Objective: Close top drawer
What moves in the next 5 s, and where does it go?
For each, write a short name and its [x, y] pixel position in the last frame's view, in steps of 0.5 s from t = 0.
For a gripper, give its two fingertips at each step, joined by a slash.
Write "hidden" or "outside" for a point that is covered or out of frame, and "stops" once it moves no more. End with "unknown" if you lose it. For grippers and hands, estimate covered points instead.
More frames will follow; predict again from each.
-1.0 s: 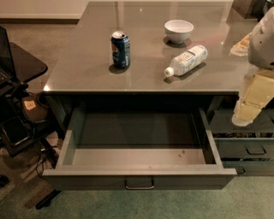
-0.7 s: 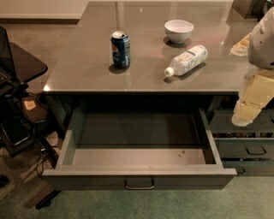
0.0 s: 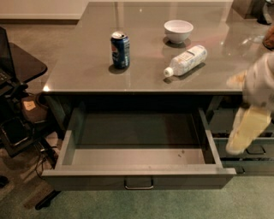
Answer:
gray drawer with metal handle: [140, 145] [140, 145] [140, 145] [140, 145] [140, 145] [140, 145] [140, 145] [139, 141] [139, 133] [140, 121] [140, 118]
robot gripper: [229, 83]/[233, 151] [242, 115]/[247, 176] [255, 147]/[261, 202] [264, 169]/[271, 217] [249, 181]/[256, 217] [224, 194]/[232, 217] [194, 198]/[203, 217] [183, 178]/[191, 217] [177, 166]/[184, 217] [173, 157]/[177, 215] [174, 151]/[179, 207]

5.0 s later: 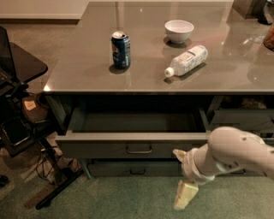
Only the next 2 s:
gray drawer with metal handle: [140, 118] [140, 114] [140, 108] [140, 104] [140, 98]
robot gripper: [174, 151]/[179, 207] [171, 141]/[175, 192] [167, 134]/[170, 184] [159, 126]/[161, 172] [149, 117]/[148, 157]

